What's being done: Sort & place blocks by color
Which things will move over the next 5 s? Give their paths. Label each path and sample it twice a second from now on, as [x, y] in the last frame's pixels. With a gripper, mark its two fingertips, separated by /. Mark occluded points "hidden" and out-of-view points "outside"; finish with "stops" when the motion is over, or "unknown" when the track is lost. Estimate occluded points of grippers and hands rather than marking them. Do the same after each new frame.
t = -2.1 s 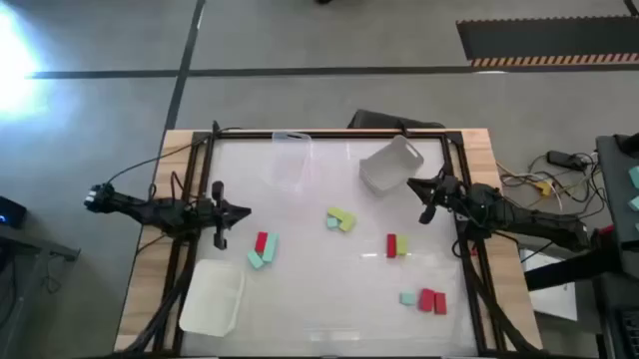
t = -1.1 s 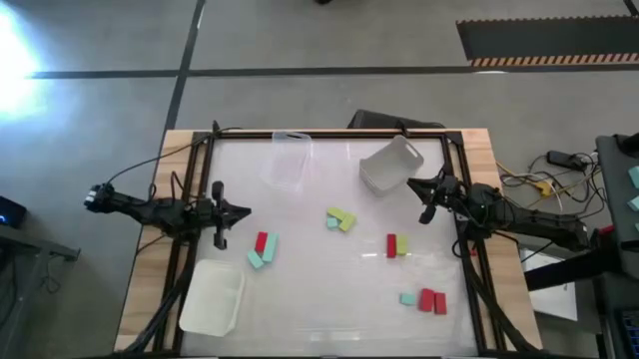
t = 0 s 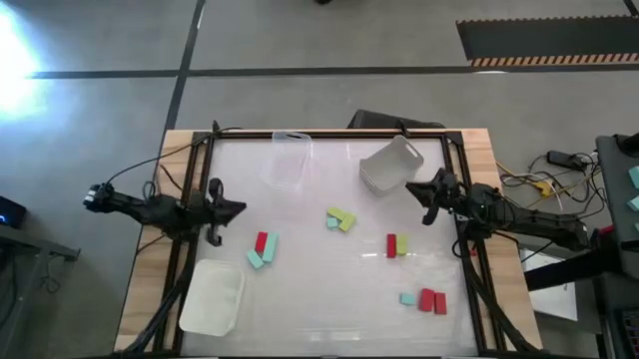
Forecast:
robot's left gripper: [246, 205]/[246, 206] [230, 187]/[230, 188] [222, 179]/[222, 179] stops
robot's right gripper: [402, 191]/[402, 190] [404, 189]/[404, 188] [387, 183]/[387, 181] [365, 191]/[365, 189] [356, 214]/[355, 212] [344, 216]/[343, 214] [348, 221]/[345, 211] [353, 226]/[349, 213] [351, 227]/[348, 216] stops

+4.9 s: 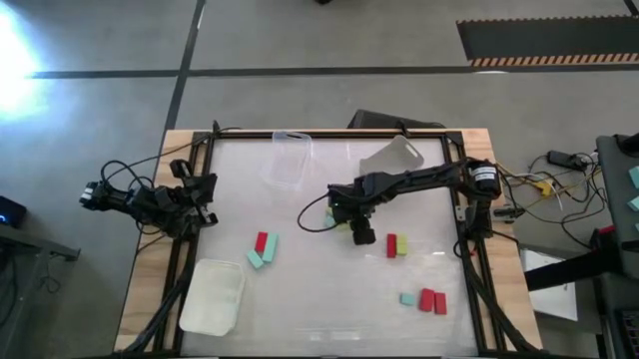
lime green block: [345, 220] [352, 184] hidden hidden hidden [381, 174] hidden [381, 174] stops
robot's left gripper: [219, 177]/[219, 177] [219, 177]/[219, 177] [219, 177]/[219, 177] [219, 177]/[219, 177] [219, 177]/[219, 177] [222, 179]/[222, 179] [237, 175]/[238, 175] [266, 179]/[266, 180] [305, 200]/[305, 201] [319, 214]/[319, 214] [328, 219]/[330, 222]
robot's right gripper: [353, 226]/[352, 220] [360, 194]/[363, 189] [386, 167]/[392, 164] [384, 173]/[389, 170] [381, 176]/[388, 171] [382, 169]/[389, 164] [368, 170]/[372, 166] [371, 173]/[372, 171] [379, 177]/[379, 175] [390, 182]/[390, 179] [391, 182]/[391, 180]

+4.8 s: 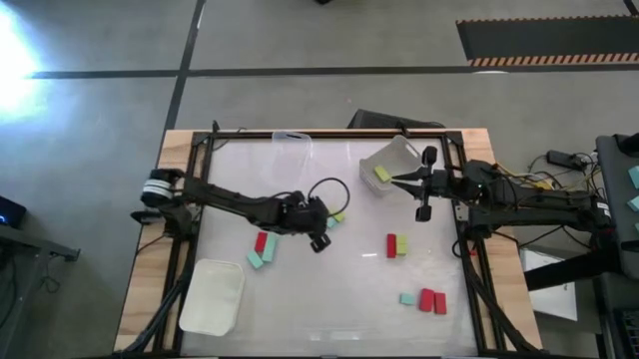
small teal cube: [330, 221] hidden hidden hidden hidden hidden hidden hidden hidden [289, 157] [289, 157]
robot's left gripper: [324, 219]/[324, 220] [325, 214]/[331, 225] [328, 211]/[336, 224] [327, 215]/[335, 227] [325, 217]/[329, 223] [302, 183]/[303, 190] [283, 139]/[286, 145] [287, 148]/[290, 153] [290, 143]/[296, 153] [300, 167]/[306, 179] [302, 215]/[308, 228]

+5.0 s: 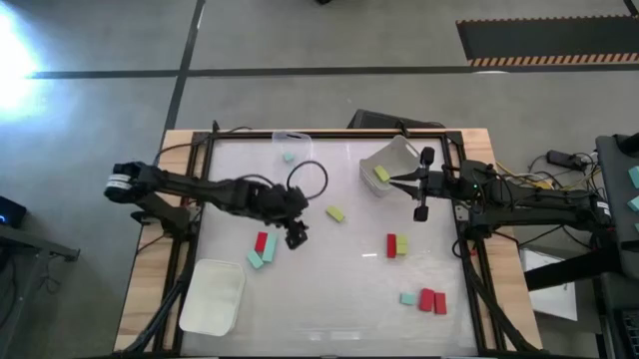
long teal block: [270, 247] [270, 247] [270, 247] [270, 247] [272, 247] [275, 247] [278, 247] [279, 247] [282, 242] [292, 206] hidden
robot's left gripper: [302, 215]/[308, 228] [274, 231]/[284, 241] [285, 237]/[293, 247] [271, 242]/[279, 252] [277, 246]/[277, 247] [282, 242]/[284, 243] [281, 239]/[289, 250] [281, 237]/[290, 247] [287, 239]/[291, 244] [308, 199]/[312, 206] [289, 154]/[287, 161]

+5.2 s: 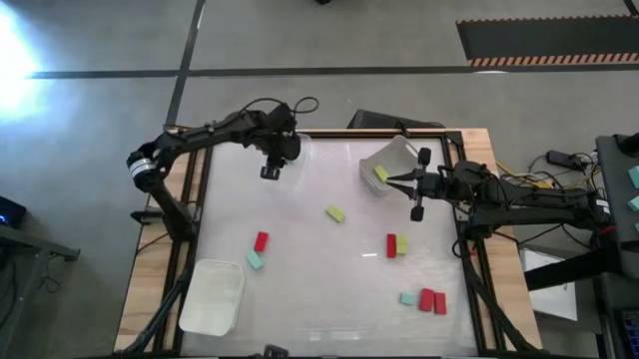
robot's left gripper: [289, 154]/[287, 161] [292, 160]/[290, 166] [292, 161]/[289, 170] [298, 160]/[297, 171] [269, 209]/[274, 217] [260, 206]/[267, 213] [259, 225]/[267, 231] [264, 234]/[272, 240] [263, 236]/[272, 241] [260, 239]/[269, 245] [258, 234]/[271, 243]
robot's right gripper: [386, 182]/[387, 180] [386, 182]/[387, 180] [386, 182]/[387, 180] [386, 182]/[387, 180] [386, 179]/[386, 177] [386, 144]/[387, 142] [371, 152]/[372, 150] [369, 166]/[369, 164] [368, 172]/[369, 170] stops

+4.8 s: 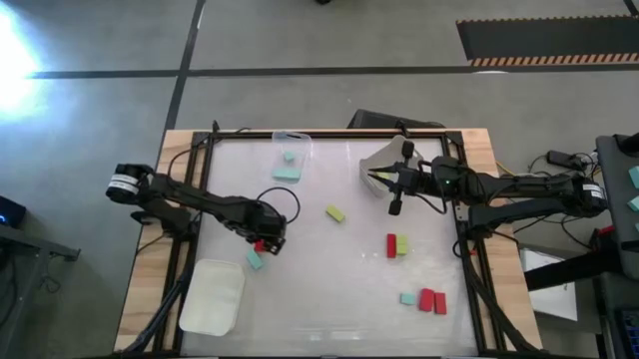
red block: [261, 242] hidden hidden hidden hidden hidden hidden [222, 282] stops
robot's left gripper: [258, 236]/[271, 244] [262, 237]/[269, 242] [271, 232]/[277, 237] [253, 249]/[256, 256] [222, 274]/[219, 283] [219, 277]/[217, 287] [218, 281]/[214, 295] [239, 268]/[237, 284] [289, 245]/[285, 261] [305, 231]/[304, 248] [301, 225]/[302, 241]
robot's right gripper: [368, 174]/[368, 172] [368, 174]/[369, 172] [368, 175]/[369, 173] [368, 175]/[369, 173] [368, 175]/[369, 173] [368, 175]/[369, 173] [370, 179]/[370, 177] [369, 212]/[369, 210] [365, 233]/[366, 231] [348, 237]/[349, 235] [376, 238]/[377, 236]

